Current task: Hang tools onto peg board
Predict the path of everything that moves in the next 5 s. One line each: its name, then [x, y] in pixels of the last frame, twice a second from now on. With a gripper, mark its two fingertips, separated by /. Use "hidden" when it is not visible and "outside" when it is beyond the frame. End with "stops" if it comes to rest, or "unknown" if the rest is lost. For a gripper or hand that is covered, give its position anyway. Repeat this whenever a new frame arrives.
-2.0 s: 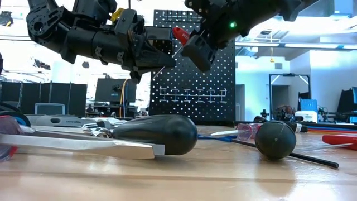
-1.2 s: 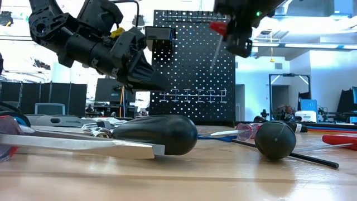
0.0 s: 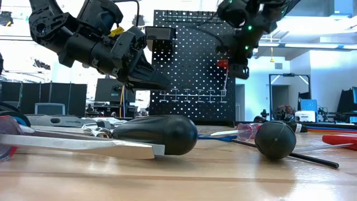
small red T-handle hex key: [225, 71] [223, 65] [224, 66] [224, 69] [226, 76] [225, 77] [224, 81] [223, 87] [223, 94] stops
large red T-handle hex key: [336, 143] [336, 143] [336, 143] [336, 143] [336, 143] [336, 143] [336, 143] [336, 143] [336, 143] [331, 141] [305, 134]
robot's right gripper: [230, 72]/[231, 68] [227, 65]/[227, 60] [230, 67]/[231, 62] [228, 70]/[228, 65] [231, 77]/[231, 73] [228, 79]/[228, 74] [227, 81]/[226, 71] [229, 75]/[228, 64] [260, 77]/[255, 74] [356, 136]/[333, 127] [293, 99]/[289, 91]

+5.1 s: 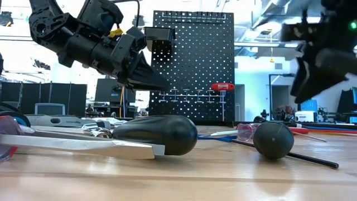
large red T-handle hex key: [299, 132] [300, 132] [301, 133] [284, 130] [207, 127] [207, 127] [205, 127] [207, 128] [206, 128] [204, 128] [201, 124]
robot's left gripper: [167, 90]/[167, 86] [167, 89]/[167, 85] [166, 90]/[166, 87] [167, 89]/[166, 86] [167, 89]/[166, 85] [167, 90]/[166, 88] [164, 93]/[166, 94] [182, 92]/[182, 92] [192, 128]/[193, 132] [184, 138]/[184, 138] [183, 129]/[183, 129]
robot's right gripper: [298, 102]/[293, 94] [300, 124]/[288, 119] [302, 144]/[291, 139] [274, 111]/[272, 108] [236, 67]/[236, 65] [205, 100]/[211, 99] [204, 127]/[206, 124] [205, 124]/[205, 120] [224, 95]/[221, 94] [219, 91]/[217, 92] [220, 110]/[222, 111]

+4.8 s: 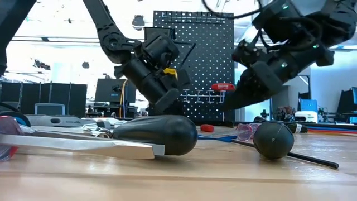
large red T-handle hex key: [203, 128] [198, 119] [196, 104] [192, 102] [189, 101] [190, 102] [191, 104] [194, 102] [199, 101] [200, 100] [194, 98]
robot's left gripper: [184, 136]/[184, 136] [187, 119]/[187, 119] [187, 103]/[187, 103] [183, 101]/[183, 101] [179, 99]/[179, 99] [181, 100]/[181, 100] [183, 101]/[183, 101] [186, 101]/[186, 101] [182, 111]/[183, 117] [183, 101]/[183, 105] [185, 100]/[185, 105]
robot's right gripper: [219, 111]/[220, 111] [216, 105]/[220, 107] [209, 118]/[216, 118] [191, 127]/[200, 125] [195, 103]/[203, 99] [194, 118]/[203, 114] [190, 110]/[201, 107] [197, 109]/[200, 107] [202, 100]/[204, 98] [207, 110]/[208, 108] [199, 107]/[200, 105]

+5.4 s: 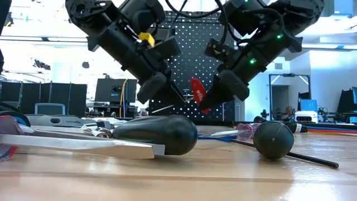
large red T-handle hex key: [194, 99] [194, 99] [199, 89] [200, 53] [200, 40] [199, 34] [199, 30] [199, 31] [206, 69] [215, 116] [212, 130]
robot's left gripper: [182, 100]/[182, 105] [180, 109]/[180, 111] [186, 105]/[186, 105] [198, 69]/[198, 69] [198, 53]/[198, 52] [198, 49]/[198, 49] [198, 48]/[198, 48] [198, 49]/[198, 49] [198, 51]/[198, 51] [197, 58]/[197, 56] [195, 86]/[194, 86]
robot's right gripper: [199, 108]/[200, 106] [199, 108]/[200, 106] [213, 110]/[215, 104] [216, 78]/[219, 73] [202, 20]/[210, 9] [211, 11]/outside [208, 30]/[211, 10] [203, 35]/[205, 18] [204, 31]/[204, 25] [208, 26]/[208, 25] [234, 78]/[235, 70]

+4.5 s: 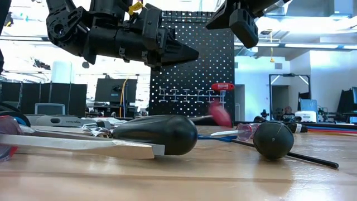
large red T-handle hex key: [215, 116] [212, 130] [205, 131] [205, 131] [205, 131] [208, 131] [210, 131] [200, 127] [183, 119] hidden hidden
robot's left gripper: [197, 58]/[197, 56] [195, 86]/[194, 86] [190, 105]/[183, 106] [198, 127]/[192, 134] [200, 122]/[196, 127] [195, 130]/[190, 135] [195, 144]/[192, 147] [190, 116]/[189, 118] [187, 100]/[187, 100] [163, 93]/[163, 93] [132, 97]/[132, 97]
robot's right gripper: [208, 26]/[208, 25] [234, 78]/[235, 70] [235, 92]/[233, 85] [234, 92]/[232, 86] [233, 92]/[232, 86] [233, 92]/[232, 85] [233, 91]/[231, 85] [225, 96]/[226, 90] [211, 90]/[213, 82] [241, 113]/[241, 105] [197, 97]/[200, 97]

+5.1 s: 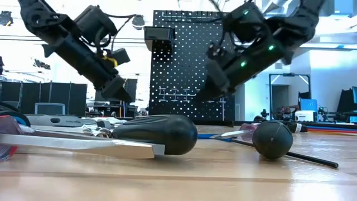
robot's left gripper: [131, 100]/[131, 101] [138, 109]/[139, 112] [146, 117]/[149, 120] [151, 117]/[153, 120] [151, 120]/[152, 121] [151, 120]/[152, 121] [151, 119]/[153, 121] [152, 120]/[152, 120] [150, 116]/[150, 116] [148, 117]/[148, 118] [149, 114]/[150, 116]
robot's right gripper: [192, 103]/[194, 103] [202, 110]/[203, 110] [205, 109]/[205, 108] stops

